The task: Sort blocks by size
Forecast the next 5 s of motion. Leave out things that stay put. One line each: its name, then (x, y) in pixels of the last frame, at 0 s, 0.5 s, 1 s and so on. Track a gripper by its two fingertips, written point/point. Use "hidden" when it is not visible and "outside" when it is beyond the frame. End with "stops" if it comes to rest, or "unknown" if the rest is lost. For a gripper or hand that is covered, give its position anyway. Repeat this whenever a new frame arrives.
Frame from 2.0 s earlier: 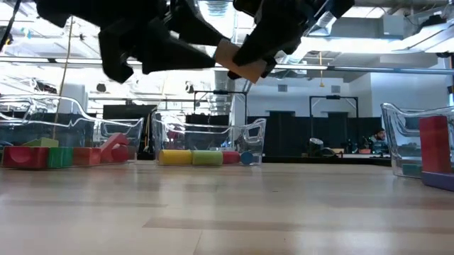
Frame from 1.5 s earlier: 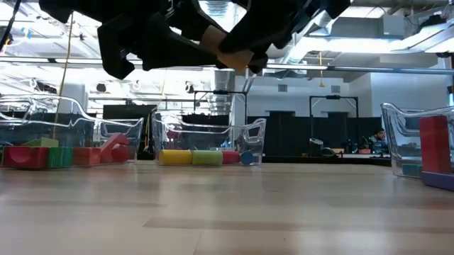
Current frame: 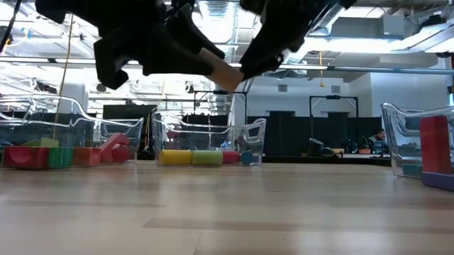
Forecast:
tan wooden cylinder block: (219, 69) (206, 85) (194, 101) (184, 111) (180, 114) (177, 123) (173, 137) (169, 151) (167, 157) stops
long flat purple block: (439, 181) (439, 181) (439, 181) (439, 181) (439, 181) (439, 181) (439, 181) (439, 181) (439, 181) (443, 181) (394, 182)
robot's left gripper: (222, 58)/(214, 69) (205, 60)/(204, 66) (194, 93)/(194, 95) (182, 107)/(183, 108) (180, 109)/(181, 110) (182, 107)/(183, 109) (190, 99)/(192, 99) (196, 93)/(197, 93) (198, 90)/(198, 91) (200, 87)/(199, 87) (199, 74)/(197, 74)
robot's right gripper: (242, 65)/(236, 80) (281, 50)/(269, 68) (310, 44)/(289, 65) (309, 45)/(288, 65) (308, 44)/(289, 66) (342, 62)/(318, 81) (420, 105)/(385, 116) outside/(437, 162) outside/(429, 163) outside/(439, 177) (379, 160)/(350, 155)

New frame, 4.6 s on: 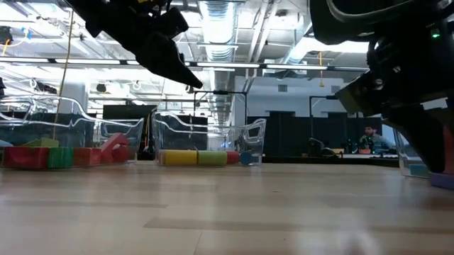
long flat purple block: (443, 181) (382, 183) (382, 183) (382, 183) (400, 183) (407, 185) (403, 182) (361, 142) (341, 83) (386, 43) (430, 53)
robot's left gripper: (200, 86)/(199, 86) (199, 73)/(197, 73) (196, 73)/(192, 72) (195, 71)/(190, 70) (194, 70)/(188, 70) (195, 70)/(188, 69) (195, 70)/(189, 69) (194, 68)/(187, 66) (193, 65)/(185, 62) (192, 75)/(184, 72) (192, 79)/(184, 78)
robot's right gripper: outside/(440, 180) (360, 149)/(336, 145) (367, 134)/(354, 134) (365, 156)/(370, 150) (376, 194)/(393, 187) (387, 197)/(393, 190) (380, 188)/(382, 183) (345, 148)/(345, 146) (331, 92)/(330, 89) (370, 43)/(370, 44) (423, 54)/(422, 57)

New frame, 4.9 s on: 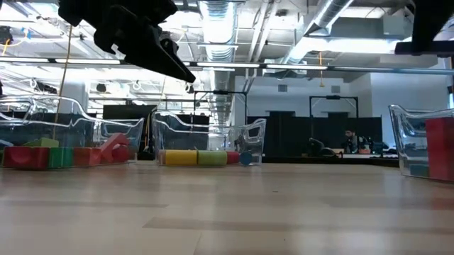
long flat purple block: (428, 47) (441, 74) hidden hidden hidden hidden hidden hidden hidden hidden hidden
robot's left gripper: (193, 79)/(185, 77) (192, 79)/(184, 78) (192, 80)/(184, 78) (192, 79)/(184, 78) (191, 64)/(183, 63) (174, 17)/(166, 10) (162, 2)/outside (149, 4)/outside (140, 21)/(132, 12) (135, 27)/(128, 18) (133, 48)/(129, 40)
robot's right gripper: (418, 50)/(417, 52) (452, 75)/(450, 78) (446, 77)/(445, 81) (385, 60)/(381, 71) (310, 21)/(304, 36) (296, 4)/(288, 15) outside outside outside/(328, 8) outside/(340, 13) (358, 23)/(350, 35)

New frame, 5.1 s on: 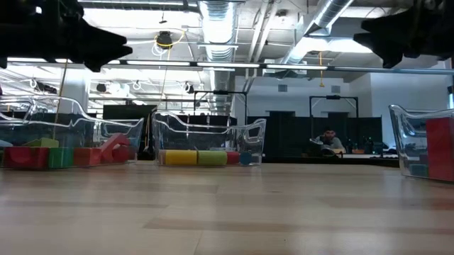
robot's left gripper: (131, 50)/(127, 42) (122, 65)/(117, 57) (120, 72)/(114, 66) (119, 80)/(113, 76) (117, 90)/(113, 87) stops
robot's right gripper: (360, 24)/(352, 36) (363, 38)/(356, 48) (361, 54)/(355, 61) (361, 59)/(354, 67) stops

